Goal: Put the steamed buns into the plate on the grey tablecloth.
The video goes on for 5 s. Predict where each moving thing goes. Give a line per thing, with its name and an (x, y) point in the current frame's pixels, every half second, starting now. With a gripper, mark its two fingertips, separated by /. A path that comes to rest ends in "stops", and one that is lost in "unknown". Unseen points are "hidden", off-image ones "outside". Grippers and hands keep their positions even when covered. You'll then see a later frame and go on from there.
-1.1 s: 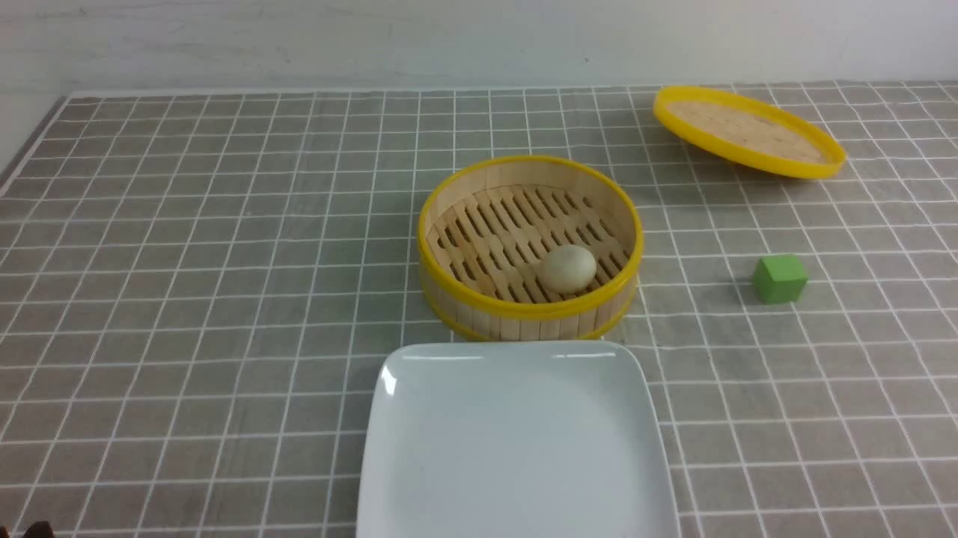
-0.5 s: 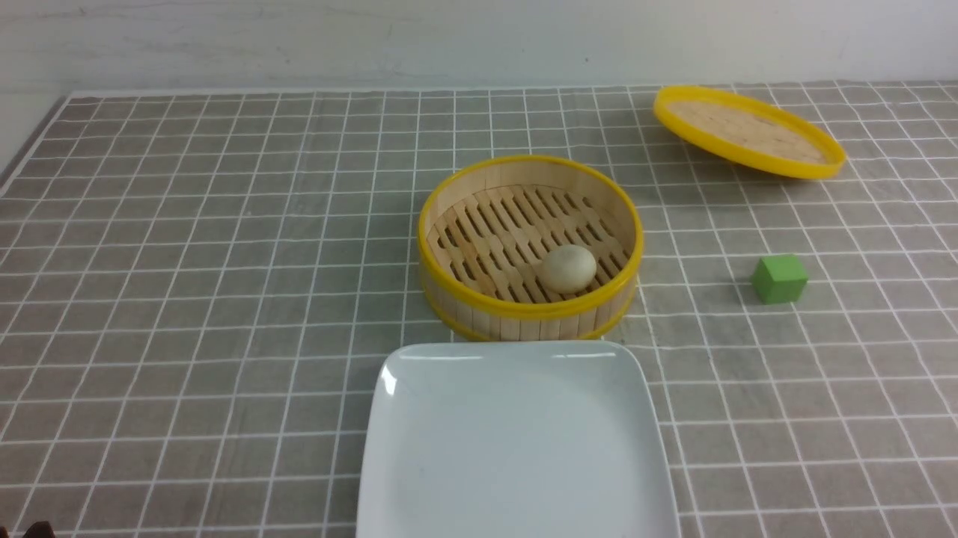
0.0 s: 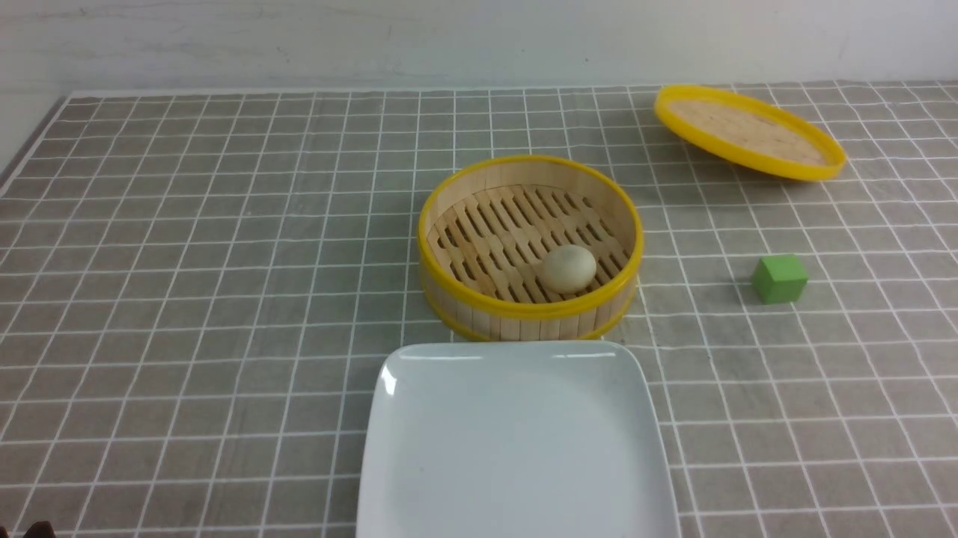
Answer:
white steamed bun: (567, 269) (567, 269) (567, 269) (567, 269) (567, 269) (567, 269) (570, 273) (565, 357) (560, 446) (555, 489) (551, 451)
robot's right gripper: outside outside outside (735, 285)/(741, 285) (571, 215)/(587, 209) (538, 232)/(572, 218) (553, 277)/(578, 265) (581, 134)/(585, 133) (616, 470)/(620, 469) (539, 488)/(563, 482) (548, 345)/(593, 321)

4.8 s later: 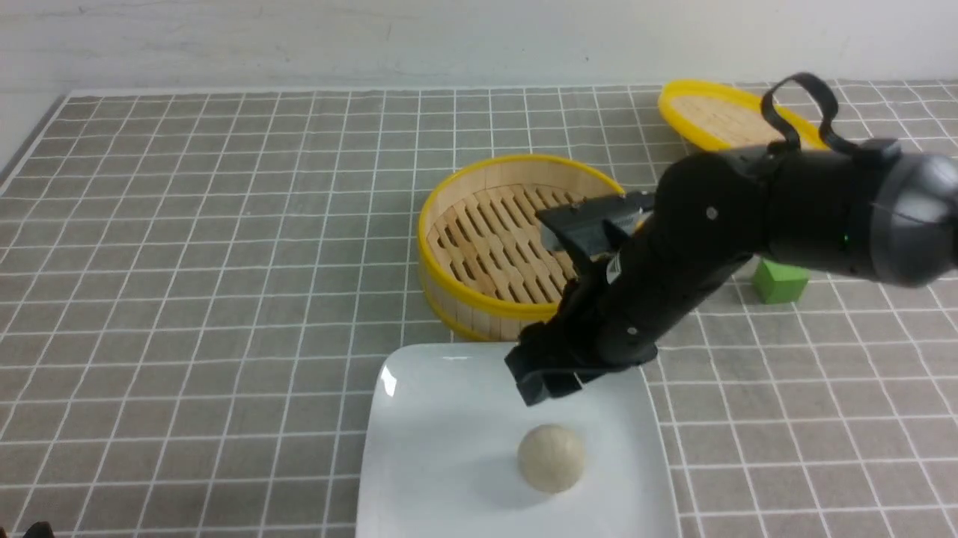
white steamed bun: (551, 457) (551, 438) stops
robot's right gripper: (523, 399)/(571, 377) (634, 215)/(636, 214) outside outside outside outside outside outside outside outside outside

